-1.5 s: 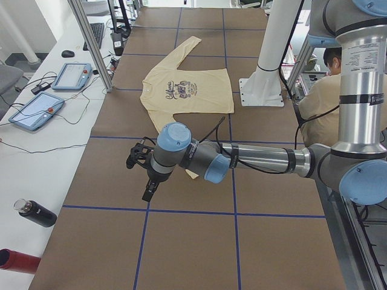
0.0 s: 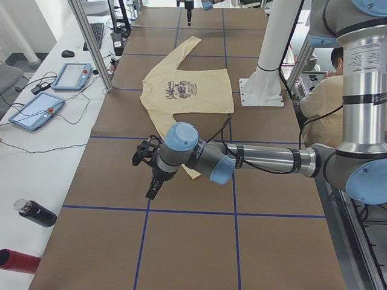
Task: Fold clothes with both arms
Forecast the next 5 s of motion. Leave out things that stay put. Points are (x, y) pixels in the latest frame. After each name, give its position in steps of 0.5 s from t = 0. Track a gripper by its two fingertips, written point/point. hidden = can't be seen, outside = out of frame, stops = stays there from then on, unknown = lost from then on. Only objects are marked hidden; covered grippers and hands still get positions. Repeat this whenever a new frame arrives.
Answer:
robot's right gripper: (190, 28)/(190, 24) (191, 33)/(191, 29) (192, 36)/(193, 31) (193, 37)/(194, 33) (194, 38)/(194, 36) (194, 38)/(194, 37) (191, 36)/(191, 36) (176, 43)/(176, 43) (163, 62)/(163, 62) (154, 71)/(154, 71) (154, 88)/(154, 88)

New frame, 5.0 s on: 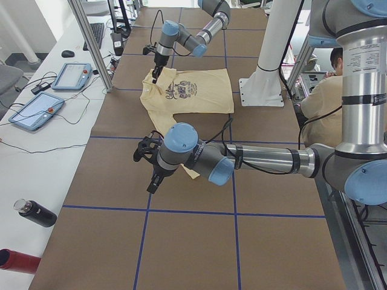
robot's left gripper: (152, 188)/(162, 169) (151, 187)/(162, 168) (155, 179)/(166, 160) (162, 169)/(168, 152) (173, 183)/(179, 167) (181, 183)/(186, 168) (187, 179)/(191, 167) (190, 181)/(194, 169) (192, 180)/(195, 170) (194, 177)/(195, 174) (198, 153)/(198, 153)
robot's right gripper: (154, 86)/(154, 86) (154, 95)/(154, 95) (152, 98)/(155, 95) (162, 92)/(167, 88) (165, 82)/(171, 78) (166, 81)/(171, 77) (170, 75)/(175, 72) (172, 72)/(177, 69) (173, 72)/(177, 69) (173, 72)/(177, 69) (173, 61)/(177, 58)

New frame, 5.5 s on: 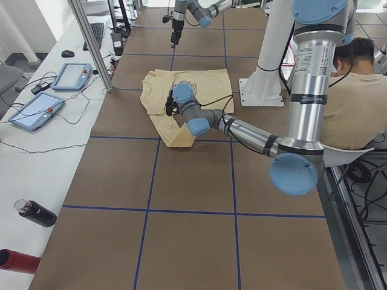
robot's left gripper: (190, 107)/(190, 107) (178, 78)/(178, 78) (169, 62)/(169, 62) (163, 60)/(163, 60) (164, 58)/(164, 58) (165, 60)/(165, 59) (168, 63)/(166, 57) (175, 72)/(173, 66) (171, 85)/(171, 79) stops
robot's right gripper: (174, 46)/(177, 43) (177, 41)/(179, 36) (178, 34)/(180, 29) (179, 33)/(181, 28) (180, 34)/(182, 28) (180, 34)/(182, 28) (180, 34)/(182, 29) (190, 46)/(194, 42) (209, 63)/(215, 61) (220, 70)/(226, 67) (222, 70)/(228, 67)

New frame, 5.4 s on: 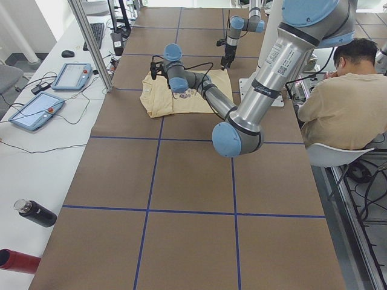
robot's left gripper: (170, 88)/(169, 81) (170, 88)/(169, 82) (170, 89)/(169, 82) (170, 88)/(169, 81) (182, 90)/(180, 83) (207, 100)/(205, 94) (220, 107)/(217, 98) (228, 110)/(223, 101) (234, 113)/(228, 105) (237, 113)/(232, 106) (238, 113)/(234, 108)
robot's right gripper: (223, 71)/(228, 68) (223, 71)/(228, 68) (224, 71)/(226, 70) (226, 68)/(226, 68) (230, 67)/(230, 67) stops

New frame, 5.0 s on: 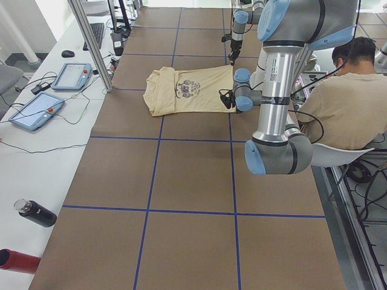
yellow long-sleeve shirt: (187, 91) (187, 91) (188, 91) (189, 90) (190, 89) (189, 89) (184, 90) (178, 90) (175, 90) stops
robot's left gripper: (238, 113)/(234, 107) (237, 112)/(235, 109) (236, 111)/(236, 111) (236, 105)/(236, 105) (239, 100)/(239, 100) (234, 95)/(233, 95) (210, 93)/(210, 93) (193, 94)/(193, 94) (173, 95)/(173, 95) (158, 101)/(158, 101) (152, 106)/(152, 105)
robot's right gripper: (232, 66)/(232, 66) (232, 66)/(232, 65) (232, 65)/(232, 65) (233, 65)/(233, 65) (237, 63)/(237, 62) (231, 57)/(231, 57) (216, 57)/(216, 57) (200, 52)/(200, 52) (179, 55)/(179, 55) (167, 57)/(168, 57) (162, 64)/(162, 64)

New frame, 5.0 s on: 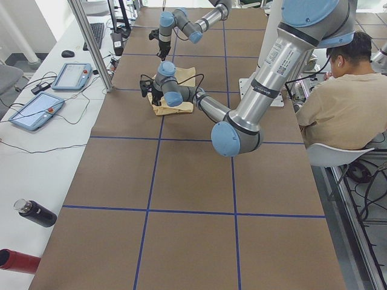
robot's left gripper: (153, 105)/(152, 105) (150, 109)/(150, 109) (150, 109)/(150, 108) (150, 110)/(149, 107) (143, 107)/(142, 104) (137, 108)/(137, 105) (136, 111)/(136, 108) (136, 112)/(136, 109) stops
robot's right gripper: (162, 63)/(162, 63) (160, 66)/(160, 66) (159, 67)/(160, 66) (154, 67)/(159, 63) (162, 60)/(168, 58) (179, 64)/(186, 62) (188, 67)/(194, 65) (191, 71)/(197, 69) (194, 71)/(194, 71) (193, 69)/(193, 69) (191, 68)/(194, 67)

